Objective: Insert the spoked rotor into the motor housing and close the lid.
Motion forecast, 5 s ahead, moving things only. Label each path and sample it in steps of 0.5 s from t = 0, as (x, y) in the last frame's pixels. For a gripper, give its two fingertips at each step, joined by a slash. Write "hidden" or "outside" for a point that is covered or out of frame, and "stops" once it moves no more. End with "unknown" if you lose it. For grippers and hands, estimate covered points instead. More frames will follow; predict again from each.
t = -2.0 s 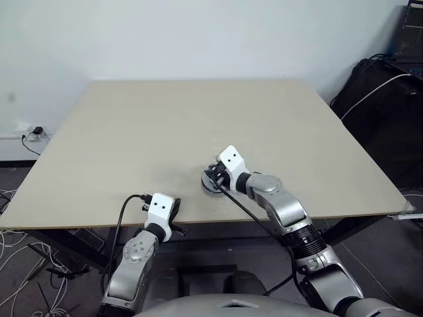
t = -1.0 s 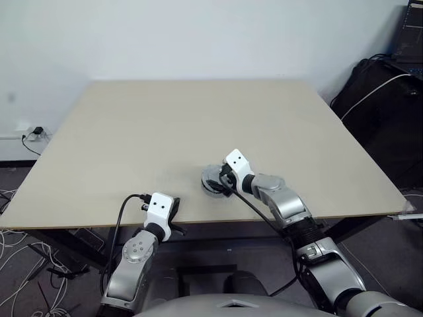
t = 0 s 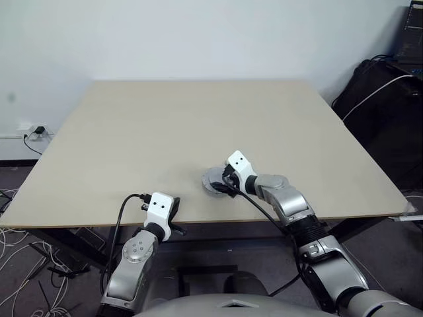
left gripper: (176, 197)/(179, 197) (176, 197)/(179, 197) (176, 197)/(179, 197) (176, 197)/(179, 197) (176, 197)/(179, 197) (176, 197)/(179, 197) (176, 197)/(179, 197) (176, 192)/(179, 192) (180, 170)/(183, 172) (198, 170)/(200, 173) (205, 175)/(207, 177)

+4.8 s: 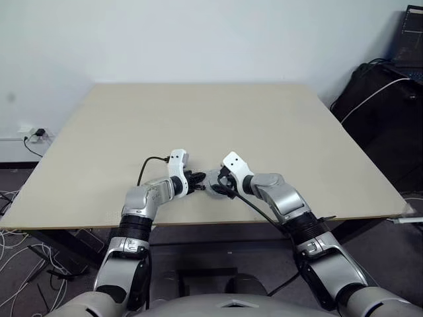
round gray lid: (216, 182) (217, 182) (221, 181) (223, 181) (223, 181) (220, 181) (217, 182) (217, 182) (219, 180) (218, 176) (214, 169)
round gray motor housing: (216, 184) (217, 184) (221, 184) (223, 184) (223, 184) (220, 185) (217, 185) (217, 184) (219, 182) (218, 179) (214, 173)
left gripper: (204, 173)/(206, 176) (207, 177)/(209, 180) (209, 177)/(211, 179) (211, 176)/(213, 179) (211, 176)/(213, 179) (208, 176)/(210, 178) (205, 175)/(206, 178) (204, 175)/(205, 178) (205, 175)/(206, 178) (200, 174)/(202, 177) (187, 170)/(189, 173)
right gripper: (211, 186)/(223, 169) (211, 186)/(224, 169) (226, 188)/(243, 172) (231, 183)/(247, 177) (226, 173)/(236, 184) (224, 173)/(234, 187) (218, 175)/(227, 191) (208, 178)/(217, 194) (212, 179)/(219, 192) (213, 176)/(218, 189) (211, 170)/(216, 183)

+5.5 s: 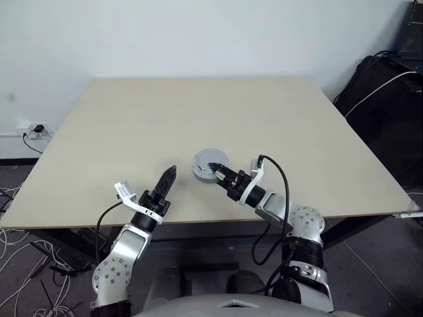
round gray lid: (210, 162) (204, 173) (198, 183) (195, 186) (190, 186) (170, 171) (161, 154) (166, 153) (165, 159) (162, 166) (164, 165)
round gray motor housing: (210, 166) (204, 176) (198, 186) (195, 189) (190, 189) (170, 174) (161, 157) (166, 156) (165, 162) (162, 169) (164, 168)
left gripper: (174, 166)/(176, 168) (179, 169)/(184, 184) (185, 170)/(191, 192) (188, 171)/(191, 188) (184, 174)/(186, 186) (164, 161)/(167, 174) (156, 145)/(159, 159) (161, 144)/(164, 157) (162, 150)/(165, 164) (162, 180)/(165, 184) (136, 184)/(156, 184)
right gripper: (208, 164)/(213, 178) (202, 175)/(208, 187) (196, 185)/(203, 196) (193, 187)/(201, 199) (199, 184)/(207, 194) (207, 187)/(223, 183) (213, 188)/(235, 176) (215, 186)/(237, 174) (215, 188)/(237, 177) (217, 189)/(240, 180) (241, 186)/(267, 182)

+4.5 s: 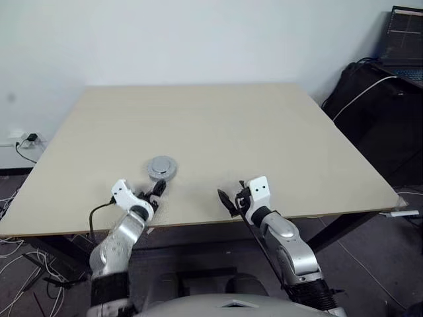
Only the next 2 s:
left gripper: (162, 180)/(165, 184) (136, 184)/(156, 184) (126, 185)/(156, 183) (134, 183)/(163, 183) (133, 184)/(163, 184)
right gripper: (217, 189)/(240, 180) (241, 186)/(267, 182) (252, 185)/(280, 184) (249, 185)/(277, 184) (250, 184)/(277, 183)

